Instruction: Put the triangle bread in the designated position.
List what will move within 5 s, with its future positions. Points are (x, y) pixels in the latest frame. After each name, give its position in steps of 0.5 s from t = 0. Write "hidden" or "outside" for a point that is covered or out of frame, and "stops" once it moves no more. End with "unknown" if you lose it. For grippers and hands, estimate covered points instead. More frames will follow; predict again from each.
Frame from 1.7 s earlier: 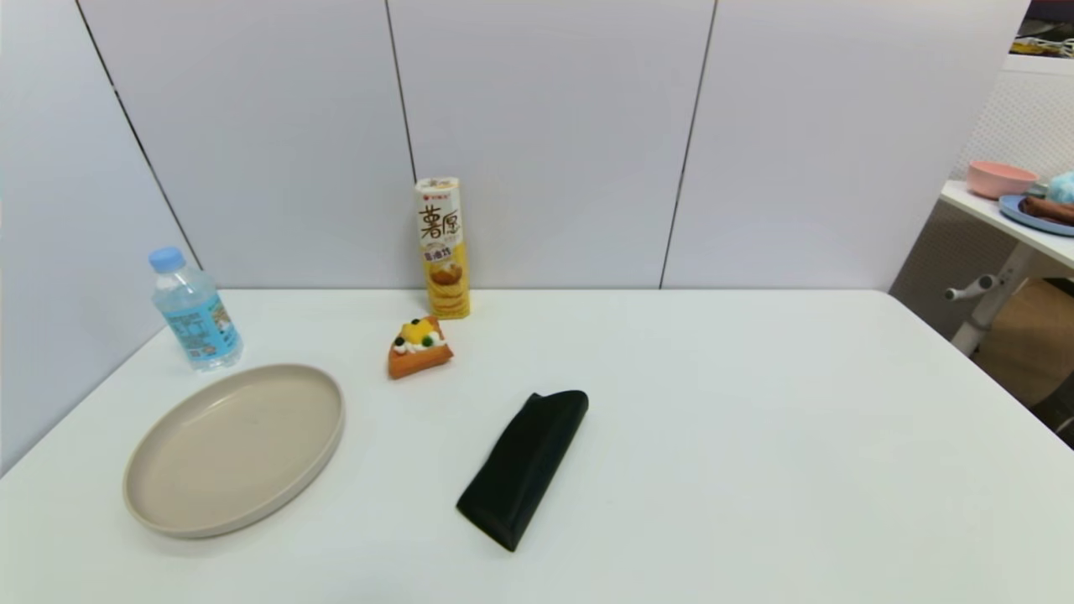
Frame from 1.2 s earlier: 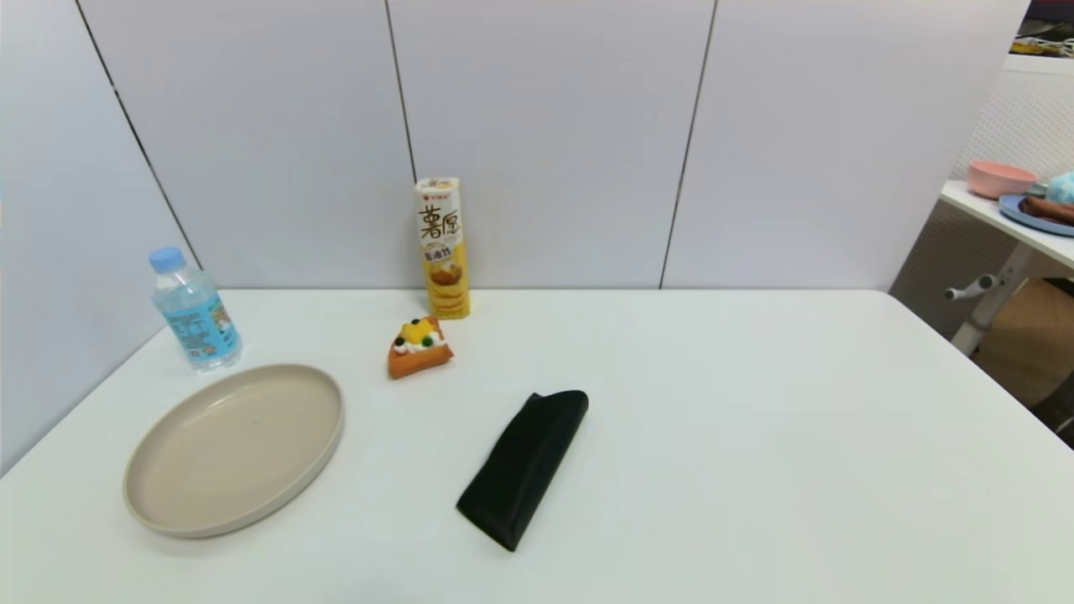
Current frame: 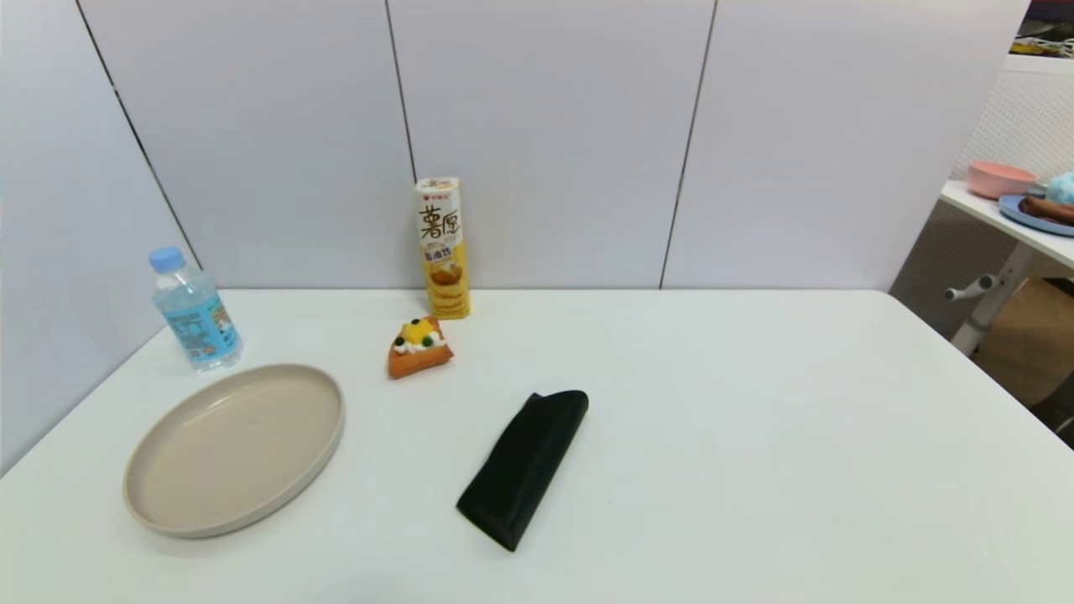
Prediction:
robot's left gripper: outside outside outside (240, 169) (348, 243) (375, 346) (394, 343) (403, 342) stops

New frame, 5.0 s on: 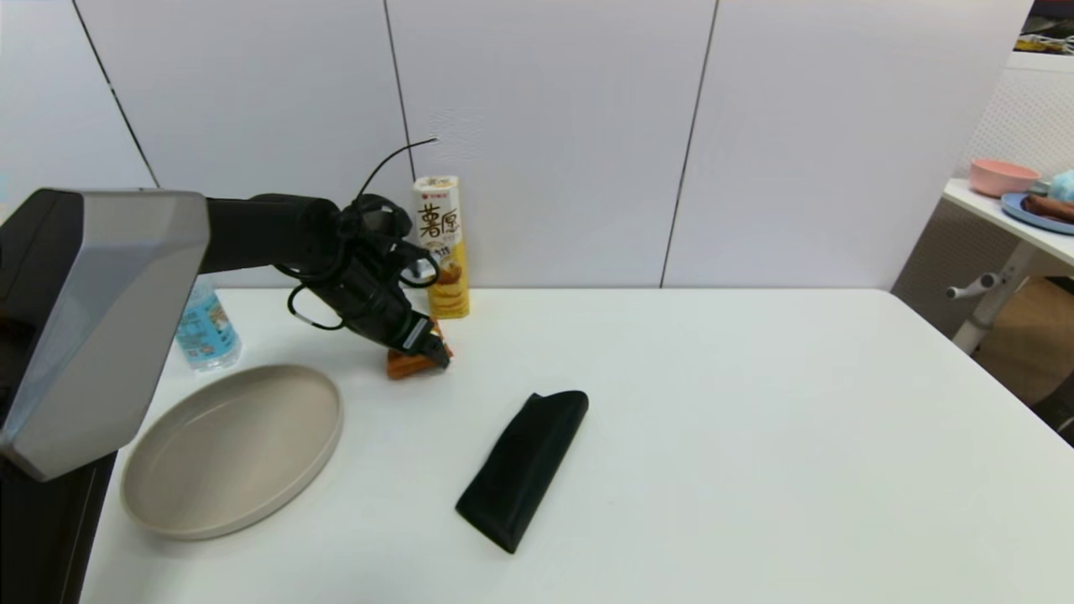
triangle bread with toppings: (418, 347) (418, 346) (415, 340) (408, 327) (342, 278) (316, 315) (368, 399) (394, 419) (409, 432) stops
robot's left gripper: (411, 341) (412, 345) (411, 341) (406, 329) (328, 258) (292, 324) (377, 428) (409, 435) (401, 431) (395, 431) (388, 408)

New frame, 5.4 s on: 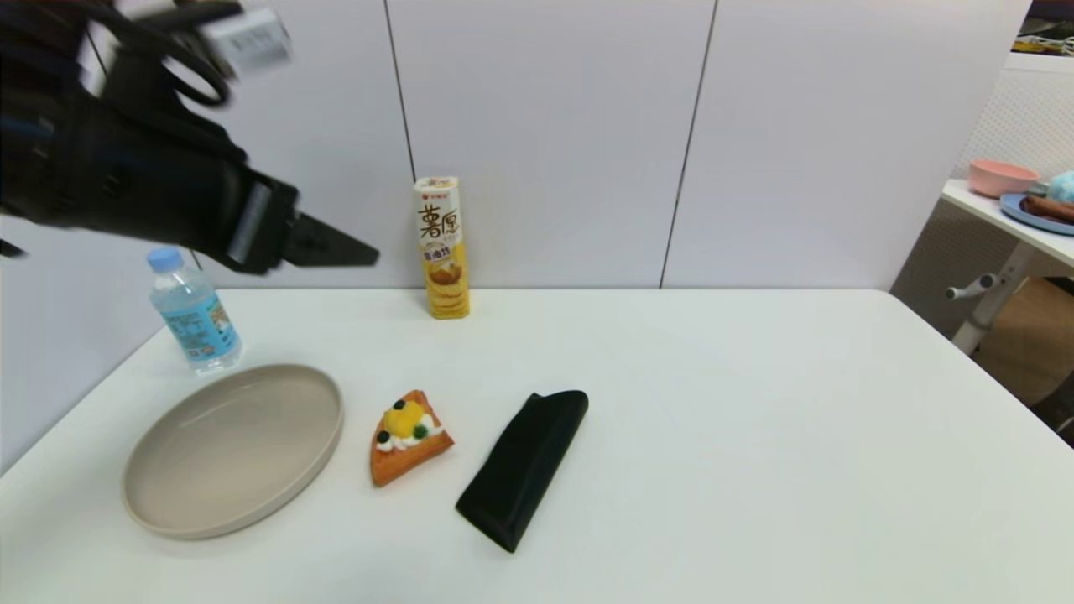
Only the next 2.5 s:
robot's left gripper: (313, 232) outside outside outside outside outside

